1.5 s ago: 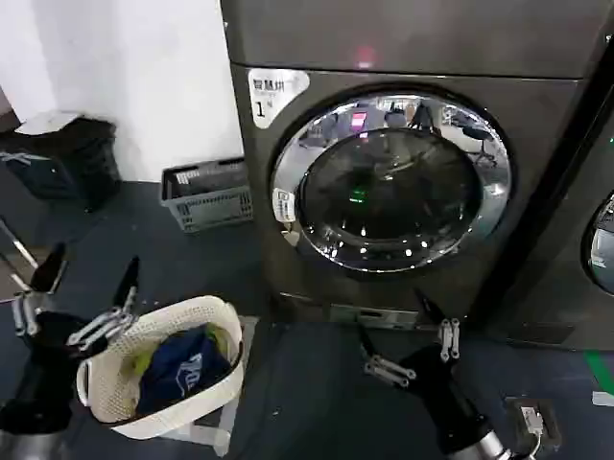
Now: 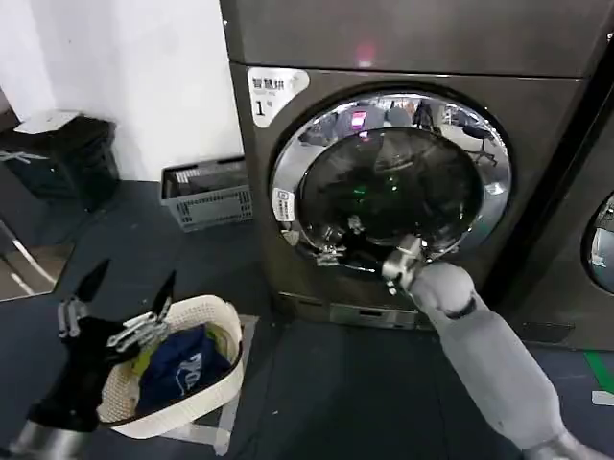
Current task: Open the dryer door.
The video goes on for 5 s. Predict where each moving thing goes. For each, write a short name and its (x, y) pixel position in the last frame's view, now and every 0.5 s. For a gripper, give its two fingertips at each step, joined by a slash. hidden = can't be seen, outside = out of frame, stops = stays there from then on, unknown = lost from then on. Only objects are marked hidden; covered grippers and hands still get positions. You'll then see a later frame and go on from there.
round chrome-rimmed dryer door: (391, 182) (390, 184) (389, 186) (391, 196) (396, 215) (408, 238) (420, 252) (473, 290) (551, 302) (585, 295) (591, 282)
left gripper: (107, 259)/(175, 270) (114, 257)/(181, 271) (121, 256)/(186, 272) (139, 251)/(197, 271) (174, 243)/(216, 264) (245, 239)/(278, 267) (319, 253)/(343, 294) (402, 278)/(425, 328) (478, 293)/(502, 349) (550, 293)/(579, 349) (555, 278)/(587, 333)
right gripper: (293, 248)/(306, 221) (284, 250)/(301, 221) (275, 252)/(296, 221) (281, 278)/(295, 236) (309, 342)/(302, 276) (395, 352)/(387, 290) outside outside outside outside outside

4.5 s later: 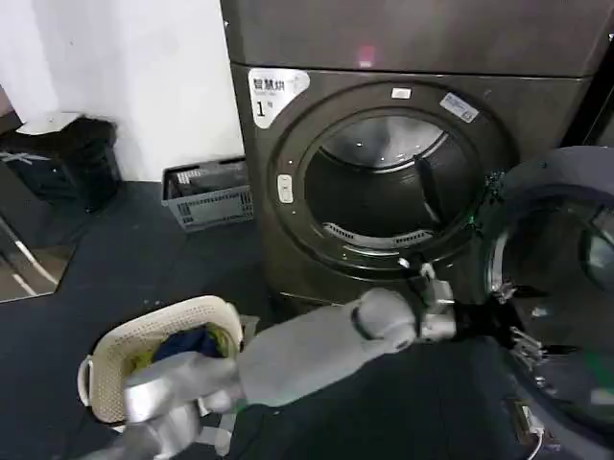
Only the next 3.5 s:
round chrome-rimmed dryer door: (585, 295) (591, 282) (597, 268) stops
left gripper: (550, 293)/(579, 349) (555, 278)/(587, 333) (559, 264)/(595, 317) (507, 264)/(537, 332) (348, 289)/(357, 356) (237, 315)/(238, 375) (176, 322)/(178, 375) (140, 327)/(141, 375)

